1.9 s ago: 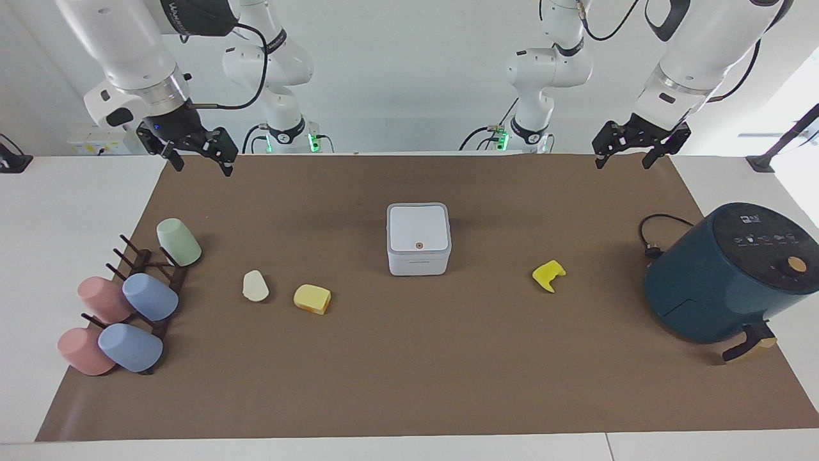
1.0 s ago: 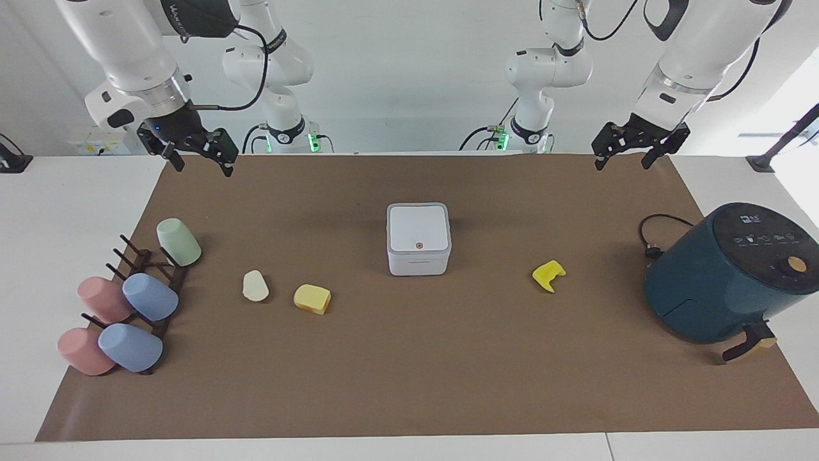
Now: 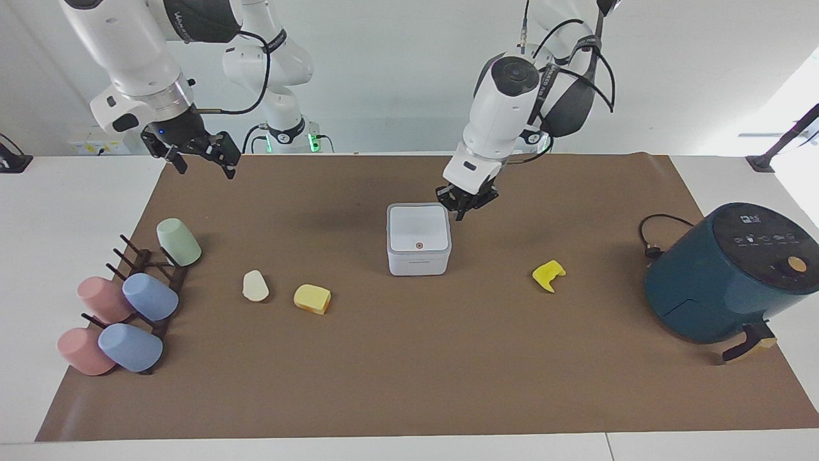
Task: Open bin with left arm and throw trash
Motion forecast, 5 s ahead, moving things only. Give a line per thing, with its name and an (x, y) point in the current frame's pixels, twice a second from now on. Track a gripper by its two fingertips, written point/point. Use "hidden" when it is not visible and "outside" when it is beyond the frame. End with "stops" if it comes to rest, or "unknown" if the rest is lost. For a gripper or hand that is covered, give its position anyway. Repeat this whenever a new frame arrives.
white bin lid: (418, 228) (418, 228) (418, 228) (418, 228) (418, 228) (418, 228) (418, 228) (418, 215) (417, 200) stops
cream-coloured food scrap: (255, 286) (255, 286) (255, 286) (255, 286) (255, 286) (255, 288) (253, 287) (281, 261) (335, 237) (390, 228) (412, 231)
robot's left gripper: (460, 218)/(461, 218) (436, 236)/(436, 236) (422, 239)/(422, 239) (417, 239)/(418, 239) (418, 240)/(418, 240) (418, 241)/(418, 241) (419, 241)/(419, 241) (443, 218)/(443, 218) (529, 187)/(529, 187) (546, 208)/(569, 210) (539, 242)/(574, 246)
robot's right gripper: (185, 170)/(230, 175) (201, 216)/(244, 217) (216, 273)/(257, 268) (232, 282)/(270, 272) (237, 291)/(271, 276) (250, 289)/(258, 285) (252, 285)/(255, 284) (277, 255)/(280, 254) (336, 233)/(338, 233) (395, 224)/(397, 224) (416, 222)/(418, 222)

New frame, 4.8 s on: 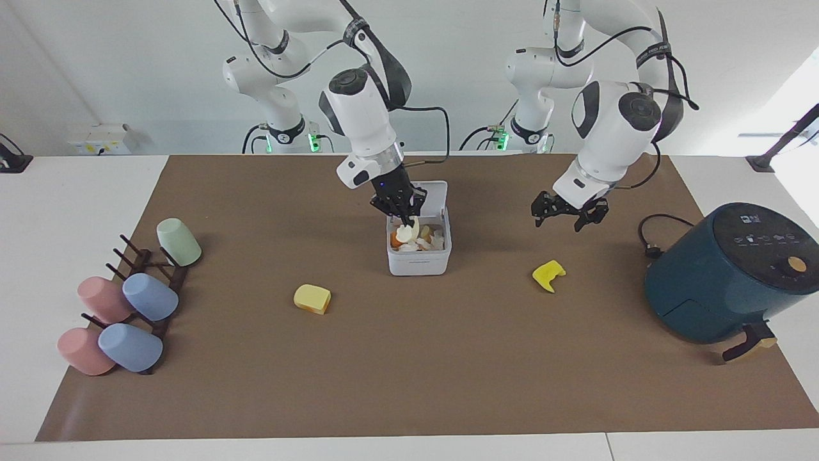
cream-coloured food scrap: (408, 229) (419, 234) (424, 238) stops
pale yellow food chunk: (312, 298) (312, 298) (312, 298) (312, 298) (312, 298) (312, 299) (313, 300) (312, 294) (305, 266) (314, 241) (360, 230)
yellow banana peel: (549, 274) (549, 274) (549, 274) (551, 275) (543, 271) (513, 259) (448, 237) (430, 236) stops
robot's left gripper: (540, 227)/(576, 231) (535, 260)/(570, 266) (533, 271)/(566, 278) (534, 274)/(560, 279) (547, 277)/(549, 278) (501, 258)/(503, 258) (438, 236)/(440, 236) (423, 238)/(425, 238) (415, 237)/(432, 238) (411, 231)/(446, 234) (473, 234)/(509, 231)
robot's right gripper: (409, 226)/(412, 226) (409, 221)/(421, 222) (391, 216)/(426, 218) (306, 259)/(344, 259) (296, 291)/(333, 288) (298, 302)/(333, 295) (309, 302)/(321, 299) (311, 296)/(315, 295) (304, 264)/(308, 263) (304, 238)/(308, 237) (360, 224)/(364, 224)

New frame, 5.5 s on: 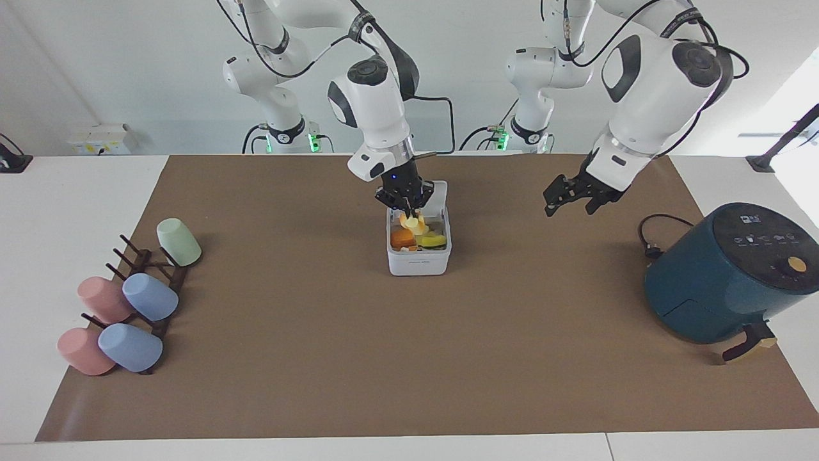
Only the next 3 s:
robot's left gripper: (552, 213)/(590, 211) (577, 175)/(618, 176) (582, 165)/(623, 166) (591, 164)/(634, 163) stops
robot's right gripper: (411, 220)/(415, 220) (407, 221)/(422, 220) (387, 216)/(424, 214) (307, 226)/(347, 225) (225, 203)/(269, 203) (188, 186)/(233, 188) (195, 180)/(240, 181)

